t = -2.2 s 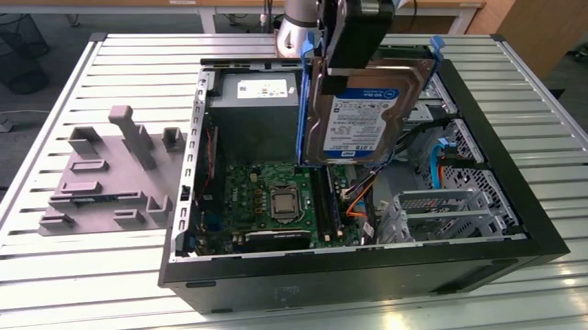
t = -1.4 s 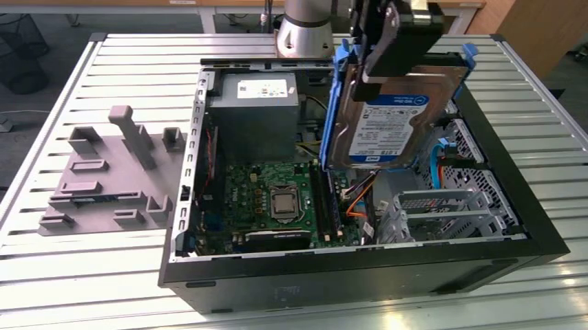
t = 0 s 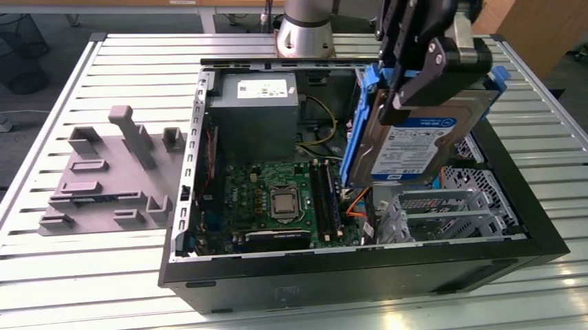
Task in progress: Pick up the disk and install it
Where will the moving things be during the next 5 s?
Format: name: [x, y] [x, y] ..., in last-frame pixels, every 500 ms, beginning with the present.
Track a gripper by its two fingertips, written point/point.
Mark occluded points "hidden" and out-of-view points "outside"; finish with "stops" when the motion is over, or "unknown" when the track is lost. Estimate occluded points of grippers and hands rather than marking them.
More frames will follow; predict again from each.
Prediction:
hard disk in blue caddy: [417, 131] [424, 133] [424, 133] [425, 133] [429, 133] [440, 133] [450, 136] [459, 143] [466, 146] [473, 148] [480, 150]
gripper: [384, 99]/[391, 119] [391, 101]/[399, 121] [392, 101]/[399, 121] [392, 101]/[399, 121] [395, 101]/[403, 121] [408, 101]/[416, 121] [421, 103]/[430, 123] [430, 109]/[440, 130] [446, 113]/[456, 135] [455, 115]/[467, 136] [457, 116]/[468, 137]

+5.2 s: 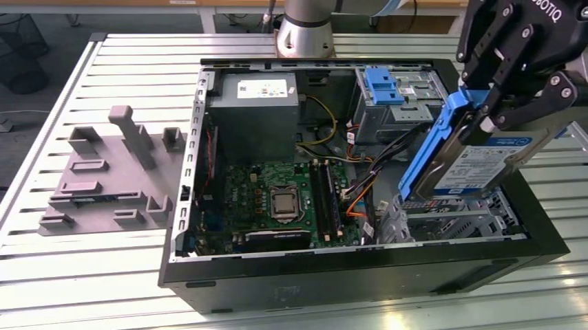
hard disk in blue caddy: [482, 150] [481, 153] [480, 156] [479, 160] [478, 162] [476, 164] [474, 166] [474, 166] [474, 167] [464, 180] [454, 193]
gripper: [458, 117]/[470, 138] [460, 120]/[472, 141] [460, 124]/[470, 145] [459, 128]/[470, 149] [458, 131]/[468, 152] [456, 135]/[466, 155] [455, 136]/[465, 157] [454, 137]/[464, 157] [454, 137]/[464, 158] [451, 138]/[463, 164] [447, 143]/[459, 169]

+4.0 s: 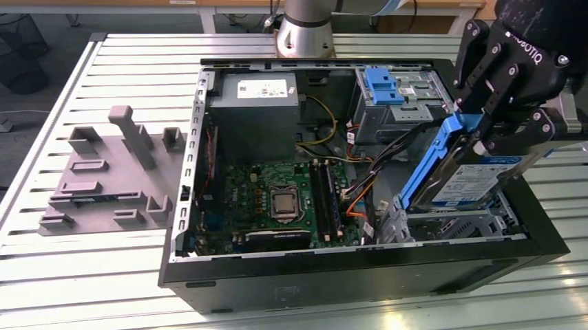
hard disk in blue caddy: [474, 167] [464, 180] [454, 193] [444, 205] [435, 218] stops
gripper: [454, 137]/[464, 158] [451, 138]/[463, 164] [447, 143]/[459, 169] [445, 155]/[451, 168] [444, 166]/[445, 167] [441, 171]/[441, 172] [441, 172]/[441, 172] [442, 170]/[442, 170] stops

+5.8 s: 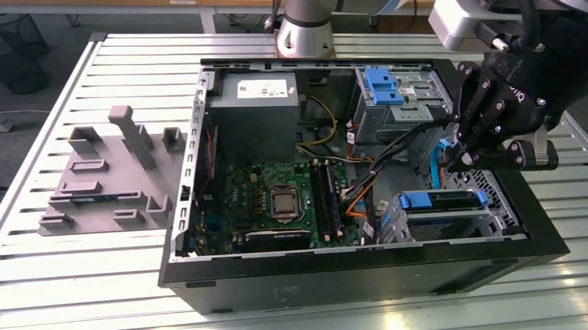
gripper: [453, 166]/[453, 166] [465, 166]/[465, 166] [467, 166]/[468, 167] [475, 166]/[475, 166] [482, 162]/[482, 163] [483, 157]/[483, 157] [482, 154]/[482, 155] [478, 151]/[478, 152] [476, 152]/[476, 153] stops

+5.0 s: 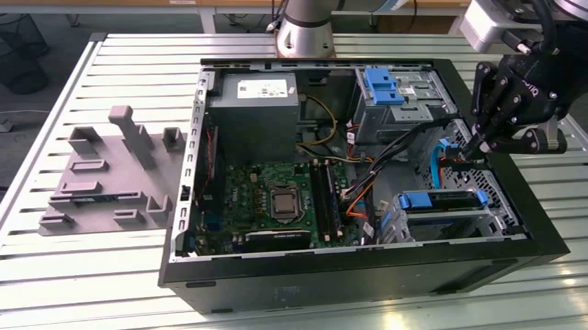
gripper: [473, 155]/[473, 155] [471, 156]/[471, 157] [470, 157]/[470, 158] [469, 156]/[471, 159] [466, 151]/[472, 164] [463, 151]/[469, 164] [462, 154]/[468, 166] [461, 156]/[467, 168] [461, 157]/[467, 169] [460, 158]/[466, 170] [461, 161]/[464, 168]

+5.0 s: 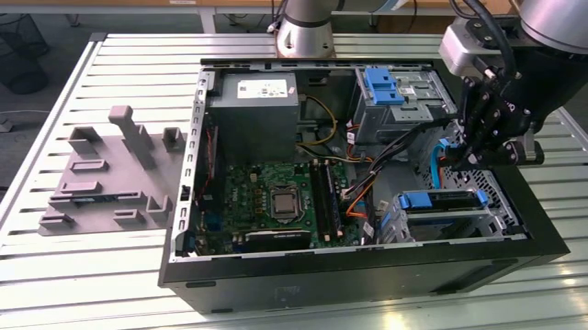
gripper: [461, 161]/[464, 168] [464, 162]/[465, 166] [465, 163]/[467, 167] [465, 168]/[467, 172] [463, 175]/[464, 179] [463, 178]/[465, 182] stops

